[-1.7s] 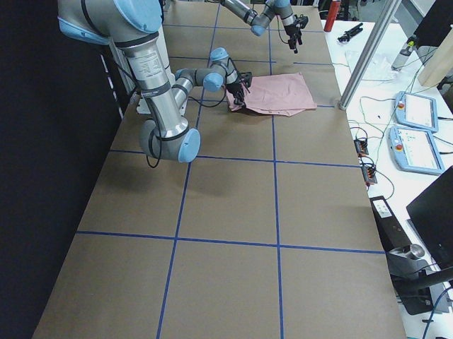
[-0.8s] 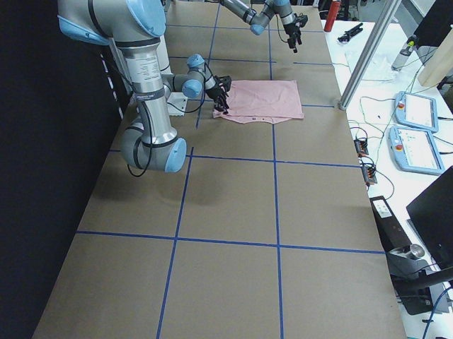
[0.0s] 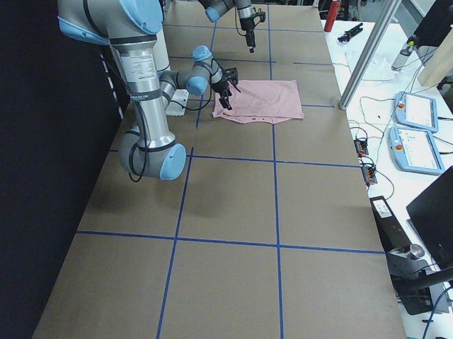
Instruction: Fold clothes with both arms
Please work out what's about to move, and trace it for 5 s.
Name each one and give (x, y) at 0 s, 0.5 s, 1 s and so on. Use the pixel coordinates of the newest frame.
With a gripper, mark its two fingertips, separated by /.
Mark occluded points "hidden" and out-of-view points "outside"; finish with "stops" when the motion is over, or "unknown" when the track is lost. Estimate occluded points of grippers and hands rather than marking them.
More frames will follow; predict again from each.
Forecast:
robot's left gripper: (253, 50)/(252, 55) (224, 67)/(225, 72) (218, 78)/(219, 82) (215, 80)/(216, 85) stops
robot's right gripper: (231, 97)/(231, 110) (233, 95)/(233, 109) (233, 95)/(233, 108) (233, 95)/(233, 108) (233, 95)/(233, 109) (234, 97)/(233, 110) (232, 100)/(228, 110) (226, 105)/(222, 113) (225, 106)/(220, 113) (223, 105)/(218, 112) (221, 108)/(217, 115)

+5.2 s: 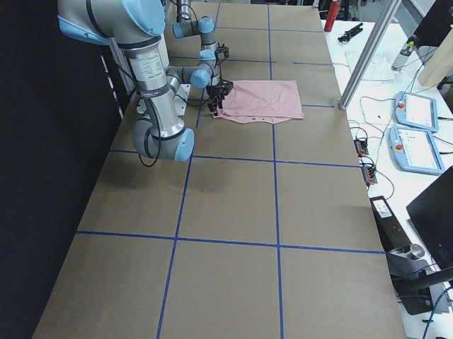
pink shirt: (259, 101) (259, 101) (260, 101) (255, 101) (244, 100) (243, 101) (244, 103) (246, 105) (250, 106) stops
robot's left gripper: (216, 83)/(216, 83) (216, 83)/(216, 83) (216, 83)/(216, 83) (216, 77)/(216, 77) (210, 59)/(210, 59) (217, 55)/(217, 55) (241, 62)/(241, 62) (254, 71)/(254, 71) (263, 76)/(263, 77) (271, 67)/(268, 74) (271, 65)/(268, 73)
robot's right gripper: (221, 109)/(216, 116) (220, 111)/(217, 115) (219, 112)/(219, 112) (219, 103)/(218, 104) (210, 85)/(210, 85) (209, 87)/(208, 88) (228, 94)/(227, 95) (249, 100)/(248, 101) (268, 110)/(266, 113) (273, 102)/(270, 113) (254, 99)/(252, 109)

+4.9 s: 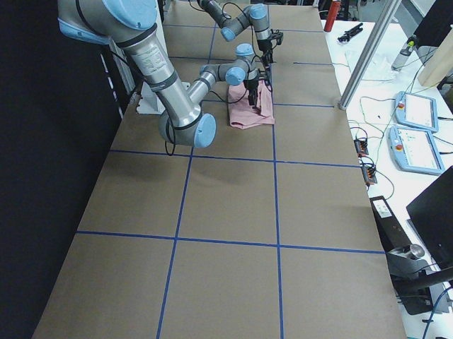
robot's left gripper: (271, 65)/(268, 73) (271, 65)/(268, 73) (271, 65)/(268, 73) (263, 73)/(261, 81) (252, 82)/(250, 91) (262, 81)/(262, 91) (286, 65)/(285, 75) (282, 48)/(279, 57) (287, 6)/(280, 16) outside outside
robot's right gripper: (256, 98)/(255, 109) (255, 106)/(254, 116) (278, 113)/(277, 122) (294, 106)/(295, 117) (292, 103)/(293, 115) (292, 105)/(293, 117) (291, 108)/(292, 120) (291, 112)/(294, 125) (306, 141)/(314, 157) (292, 194)/(301, 215) (258, 220)/(262, 244)

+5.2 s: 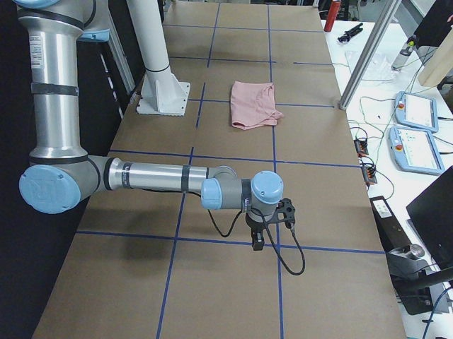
robot's right gripper: (253, 220)/(256, 245) (251, 227)/(253, 253) (248, 232)/(249, 258) (247, 233)/(248, 259) (248, 231)/(249, 257) (250, 229)/(252, 255) stops

